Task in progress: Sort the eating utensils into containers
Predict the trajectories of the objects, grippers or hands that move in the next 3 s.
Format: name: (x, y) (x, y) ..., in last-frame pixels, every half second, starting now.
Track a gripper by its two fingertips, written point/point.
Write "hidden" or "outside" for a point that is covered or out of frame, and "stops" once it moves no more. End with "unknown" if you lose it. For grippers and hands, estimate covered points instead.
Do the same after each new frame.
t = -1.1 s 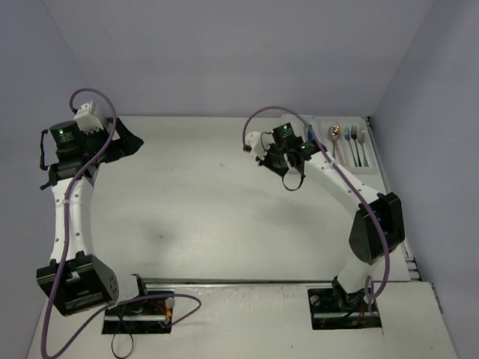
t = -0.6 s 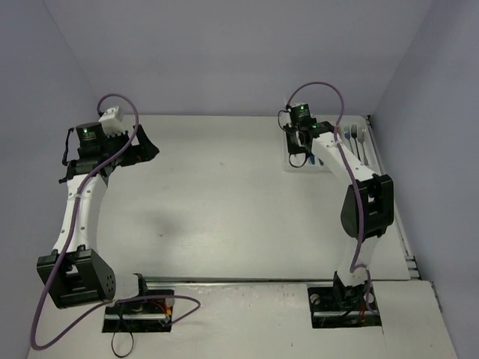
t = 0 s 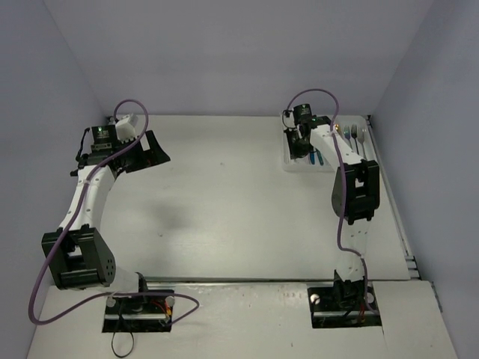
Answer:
robot's left gripper: (149, 165)/(170, 159) (151, 167)/(172, 161) (152, 168)/(173, 161) (152, 168)/(173, 161) (157, 170)/(180, 168) (156, 183)/(180, 187) (143, 193)/(169, 201)
robot's right gripper: (292, 159)/(295, 158) (297, 157)/(299, 157) (299, 161)/(301, 161) (292, 149)/(302, 149) (292, 122)/(302, 119) (283, 172)/(309, 163) (295, 176)/(322, 168)

